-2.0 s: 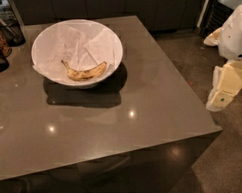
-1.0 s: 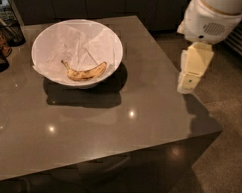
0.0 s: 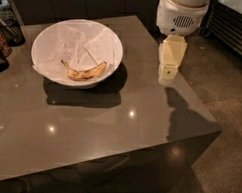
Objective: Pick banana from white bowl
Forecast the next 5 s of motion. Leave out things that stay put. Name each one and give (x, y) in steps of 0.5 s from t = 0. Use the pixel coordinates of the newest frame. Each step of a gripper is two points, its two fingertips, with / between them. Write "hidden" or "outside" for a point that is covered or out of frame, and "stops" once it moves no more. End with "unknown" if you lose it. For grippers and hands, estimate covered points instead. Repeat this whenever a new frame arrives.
robot gripper: (165, 83)/(160, 26) (142, 74)/(135, 22) (132, 70)/(125, 20) (114, 58)/(104, 12) (110, 61)/(101, 16) (105, 61)/(95, 19) (99, 61)/(88, 22) (95, 64)/(85, 29) (94, 69)/(83, 36) (93, 74)/(82, 42) (92, 76)/(82, 47)

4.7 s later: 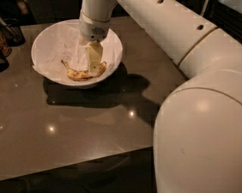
robot gripper: (93, 75)/(82, 44) (92, 76)/(82, 49) (91, 77)/(81, 52) (90, 78)/(80, 54) (87, 79)/(78, 60) (87, 80)/(75, 59) (86, 82)/(73, 60) (85, 81)/(73, 63) (83, 78)/(75, 69) (85, 77)/(78, 68) (87, 79)/(75, 62)

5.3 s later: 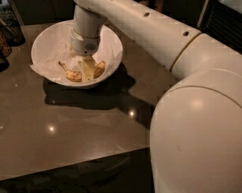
robot gripper: (88, 82)/(72, 57) (90, 83)/(71, 52) (92, 81)/(71, 49) (93, 80)/(73, 49) (90, 79)/(75, 56) (89, 79)/(76, 63) (89, 83)/(78, 69) (90, 84)/(80, 72) (90, 84)/(80, 73) (88, 83)/(80, 73) (87, 83)/(80, 73)

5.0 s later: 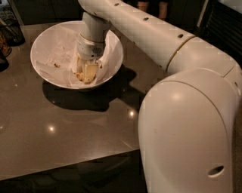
spotted yellow banana: (81, 75) (80, 74) (79, 72) (79, 69) (78, 65) (79, 63) (82, 64) (80, 63) (86, 71) (93, 82) (99, 92)
robot gripper: (87, 83)/(80, 73) (86, 82)/(80, 72) (86, 80)/(79, 70) (86, 77)/(79, 66) (86, 73)/(79, 63) (87, 72)/(79, 61) (89, 74)/(81, 63) (87, 74)/(80, 62) (92, 83)/(84, 69) (97, 97)/(90, 80) (103, 109)/(96, 89)

